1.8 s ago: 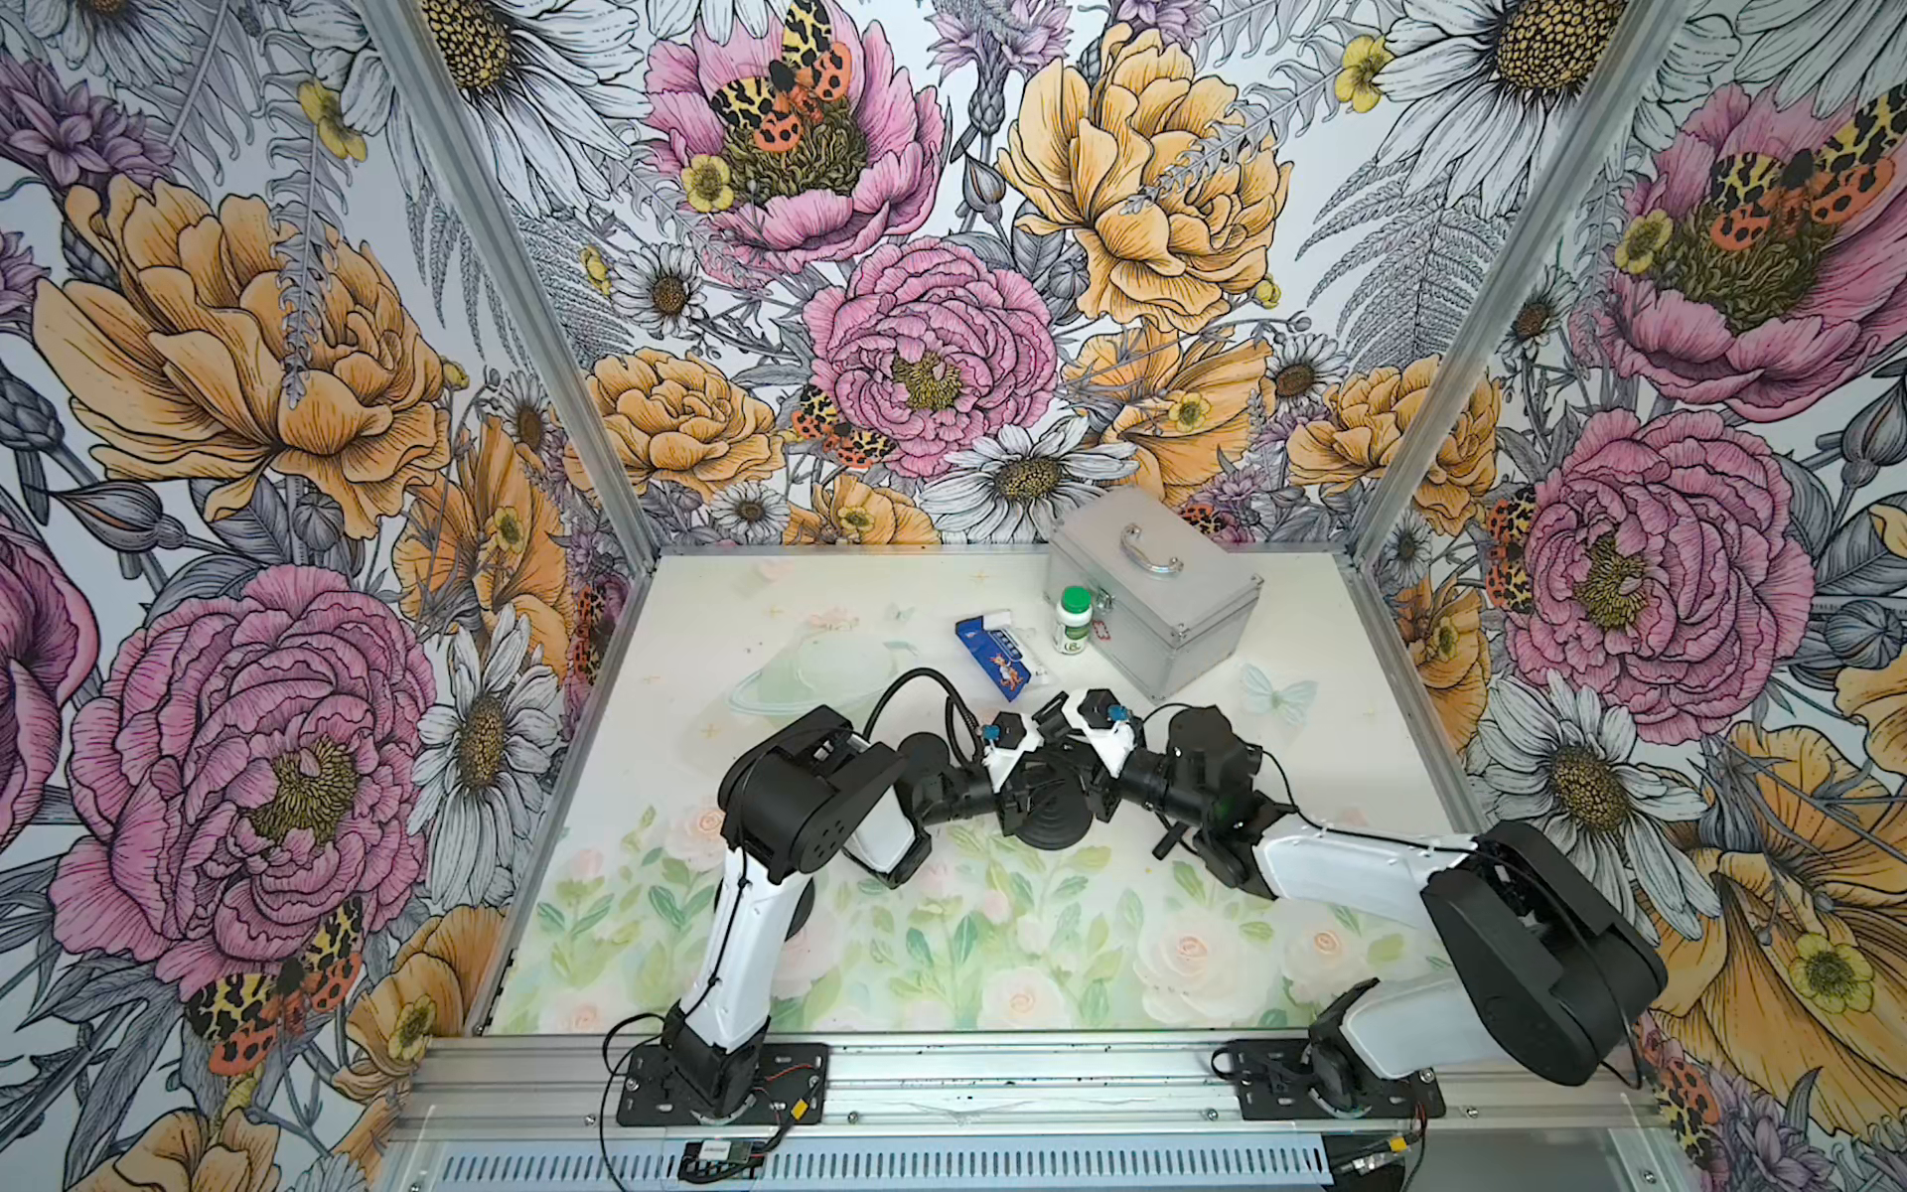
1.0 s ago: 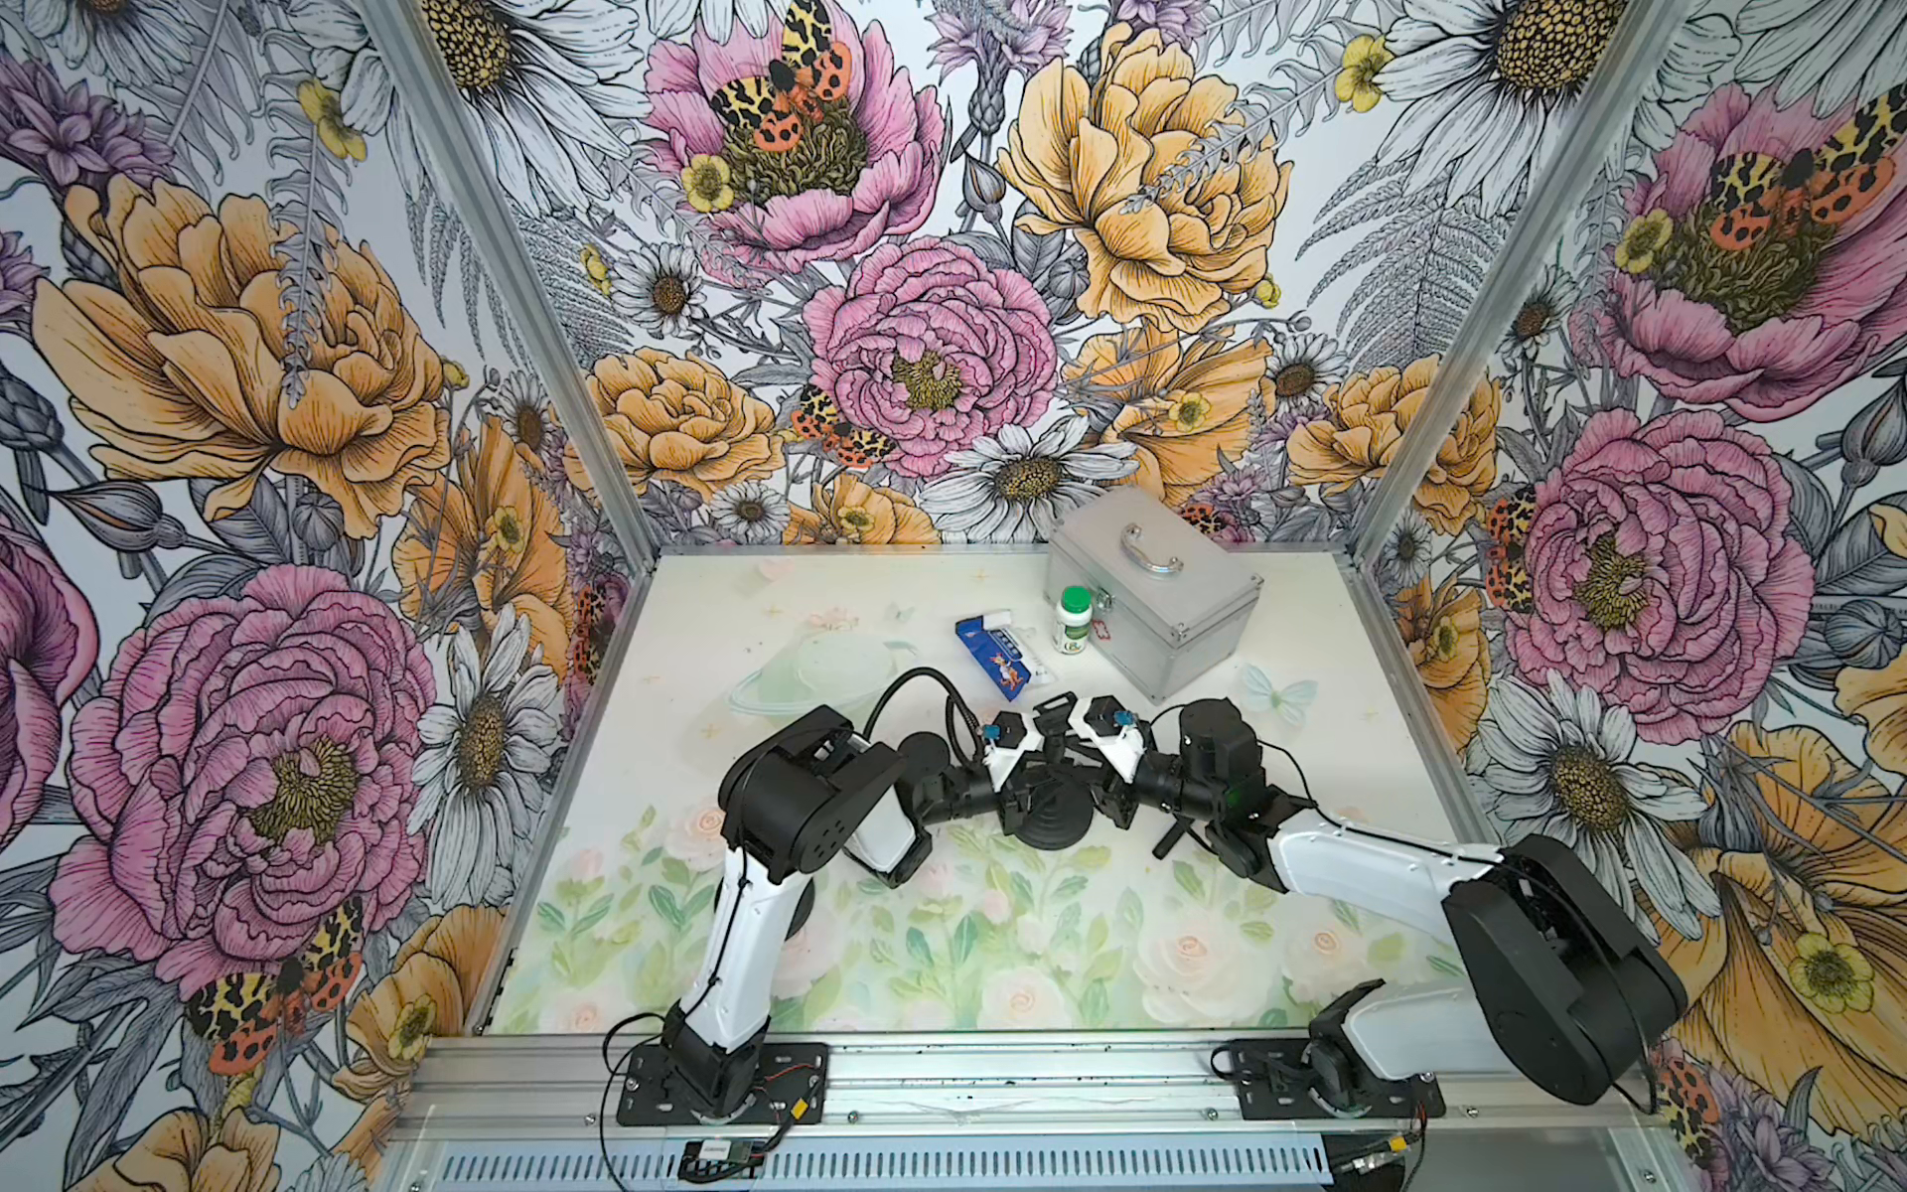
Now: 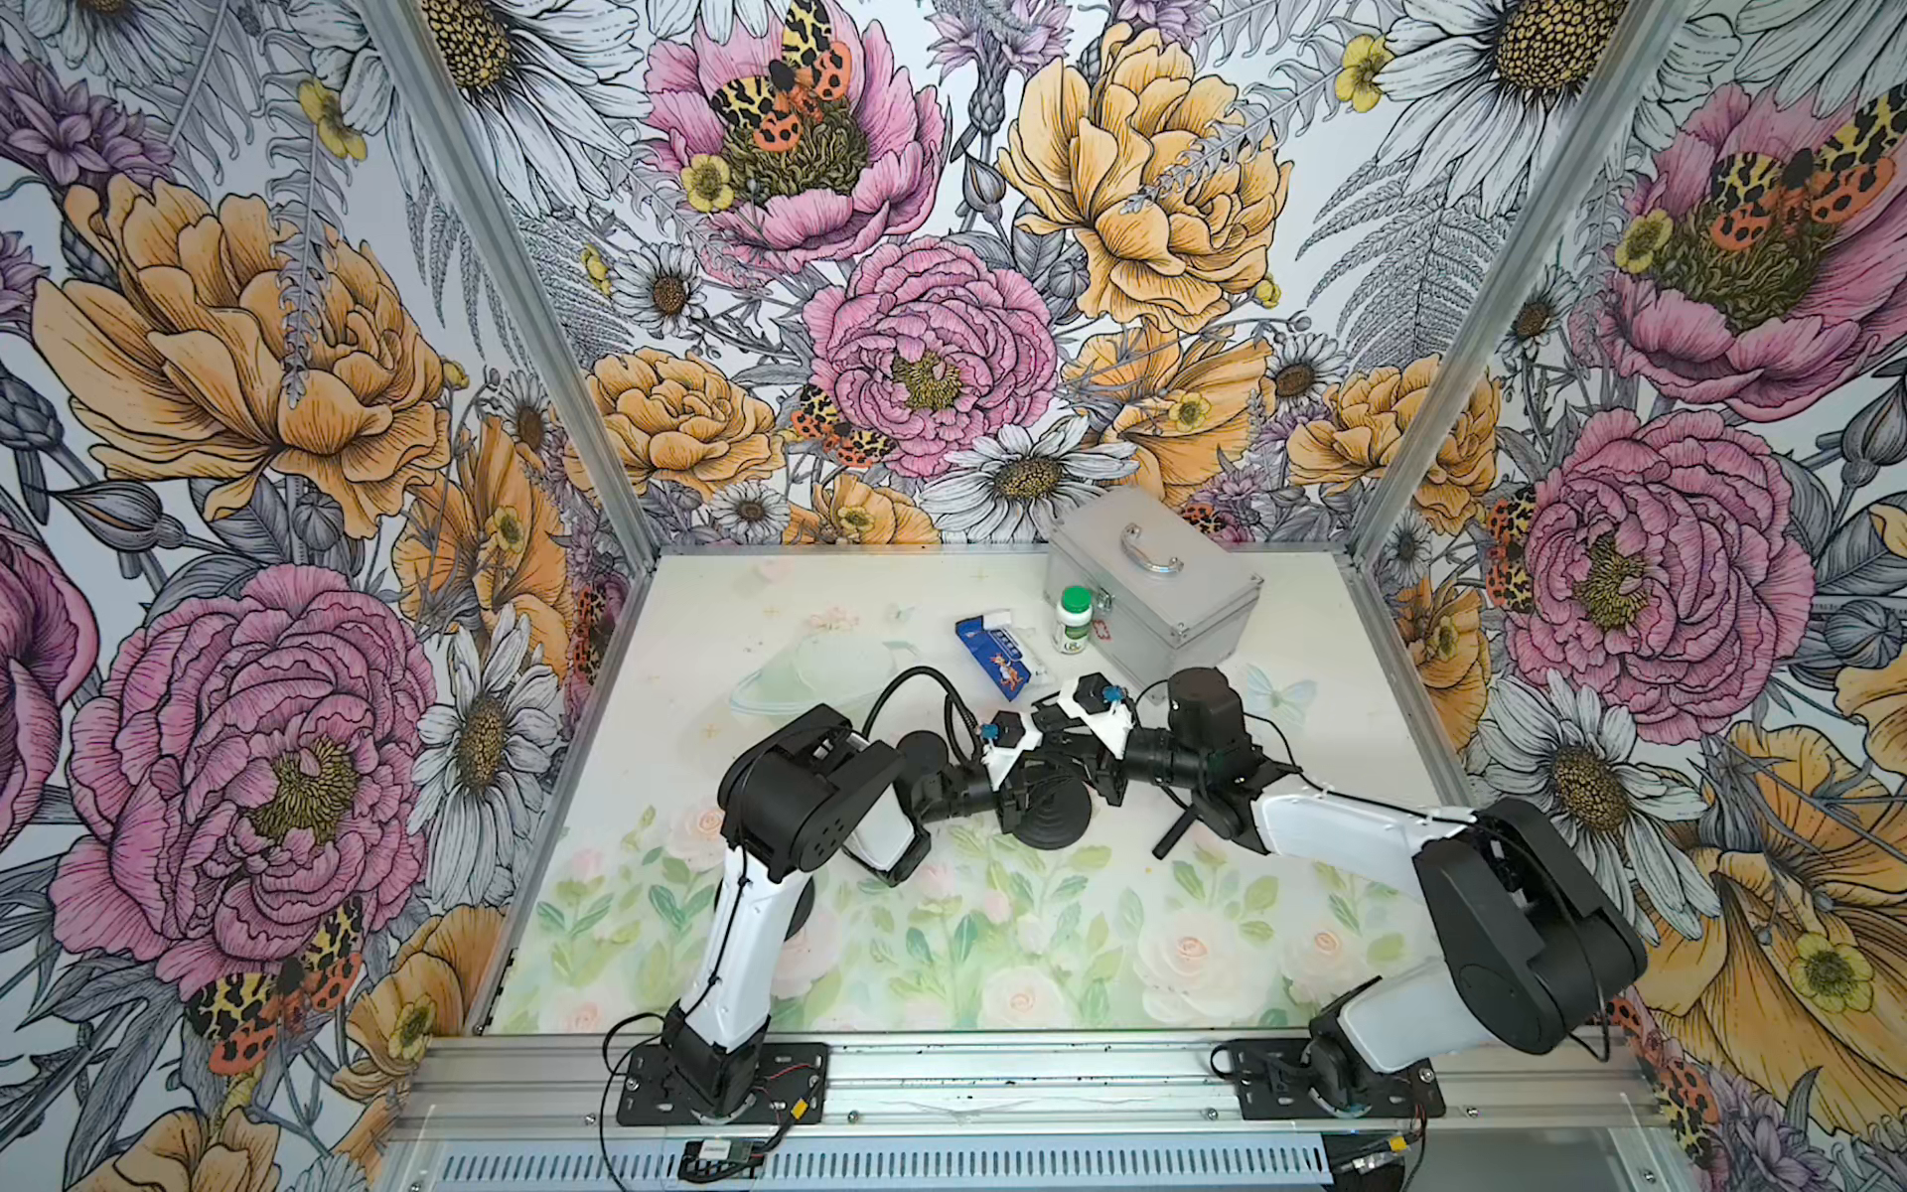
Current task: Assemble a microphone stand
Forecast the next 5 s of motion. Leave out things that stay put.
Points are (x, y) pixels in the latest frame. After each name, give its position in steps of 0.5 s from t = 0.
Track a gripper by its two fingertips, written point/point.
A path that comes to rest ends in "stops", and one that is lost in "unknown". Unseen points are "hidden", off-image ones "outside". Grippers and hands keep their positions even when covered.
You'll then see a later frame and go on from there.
robot's right gripper: (1037, 750)/(1043, 733) (1044, 754)/(1059, 743) (1061, 790)/(1074, 763) (1052, 761)/(1061, 735) (1043, 746)/(1054, 738) (1038, 763)/(1062, 738) (1045, 746)/(1053, 714) (1039, 750)/(1041, 736) (1031, 734)/(1046, 727) (1033, 760)/(1047, 734) (1033, 749)/(1033, 734)

